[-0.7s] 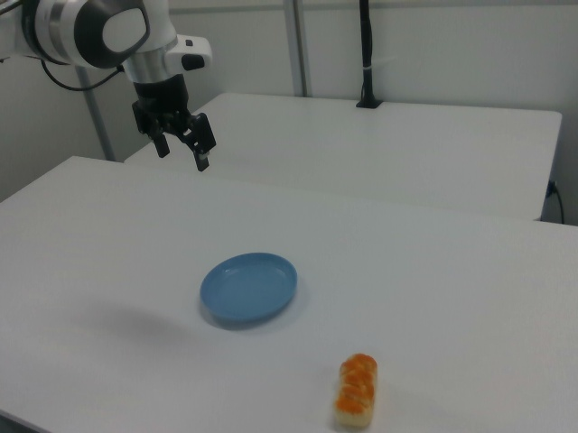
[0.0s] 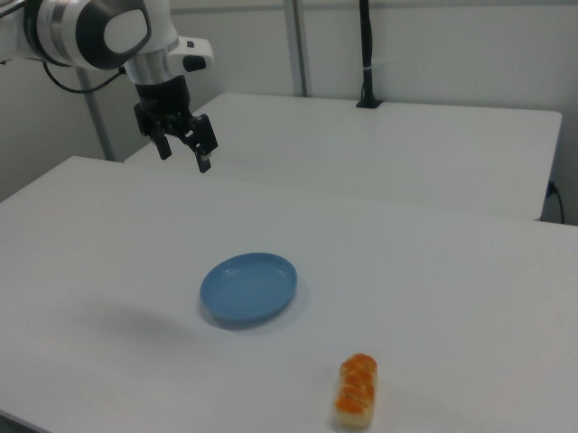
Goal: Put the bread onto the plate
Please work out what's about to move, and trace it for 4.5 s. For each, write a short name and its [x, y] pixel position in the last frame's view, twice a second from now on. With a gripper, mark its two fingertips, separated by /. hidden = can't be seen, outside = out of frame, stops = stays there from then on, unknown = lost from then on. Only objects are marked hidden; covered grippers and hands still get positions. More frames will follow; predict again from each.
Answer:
bread roll: [356, 390] [356, 390] [356, 390] [356, 390] [356, 390] [354, 388] [338, 370] [299, 332] [261, 293] [251, 283]
gripper: [204, 170]/[168, 159] [211, 170]/[174, 162] [239, 184]/[198, 182] [302, 250]/[251, 245] [357, 341]/[305, 331] [378, 388]/[328, 378] [360, 364]/[331, 356] [283, 273]/[258, 264] [260, 277]/[240, 269] [273, 283]/[241, 268]

